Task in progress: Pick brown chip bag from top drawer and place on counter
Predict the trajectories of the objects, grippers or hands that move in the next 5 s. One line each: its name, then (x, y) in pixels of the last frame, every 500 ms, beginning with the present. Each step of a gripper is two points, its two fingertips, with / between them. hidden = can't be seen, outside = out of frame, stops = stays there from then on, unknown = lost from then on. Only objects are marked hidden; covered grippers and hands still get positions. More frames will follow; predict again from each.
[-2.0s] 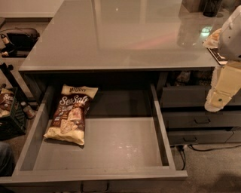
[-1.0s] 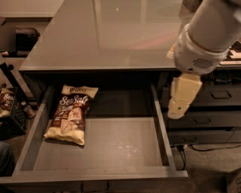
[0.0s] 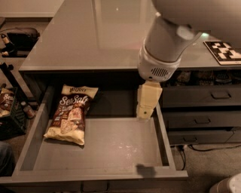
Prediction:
robot gripper: (143, 119)/(141, 65) (124, 121)/(124, 70) (114, 123)/(115, 73) (100, 128)/(101, 79) (82, 128)/(84, 80) (79, 127)/(83, 81) (74, 123)/(83, 82) (71, 119)/(81, 83) (68, 118)/(79, 84) (65, 117)/(77, 86) (66, 119)/(78, 90)

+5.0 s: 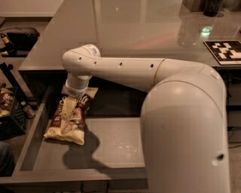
brown chip bag: (72, 114) (72, 115) (71, 115) (72, 113) (75, 109) (79, 106) (84, 104) (85, 106) (88, 111) (92, 104) (97, 96)
robot gripper: (66, 119)/(78, 90) (68, 119)/(79, 94) (69, 118)/(78, 98) (71, 114)/(76, 103) (74, 110)/(76, 105) (77, 109)/(79, 104) (80, 108)/(82, 103) (81, 110)/(83, 105) (84, 115)/(86, 110) (87, 108)/(89, 103) (90, 102)/(93, 97)

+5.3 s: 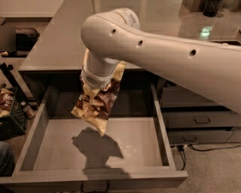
brown chip bag: (99, 92) (101, 85) (102, 78) (107, 64) (112, 53) (114, 38) (115, 26) (114, 28) (114, 29) stops
robot gripper: (92, 98)/(95, 93) (93, 91)/(96, 86) (95, 85)/(97, 80) (99, 70)/(102, 65) (103, 61)/(106, 56) (107, 43)/(109, 39) (110, 29)/(112, 25) stops

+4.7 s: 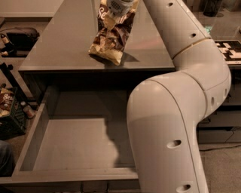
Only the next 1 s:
brown chip bag: (113, 29) (115, 33) (119, 41)
robot gripper: (109, 30)/(112, 26) (106, 33)/(114, 22) (100, 39)/(118, 14)

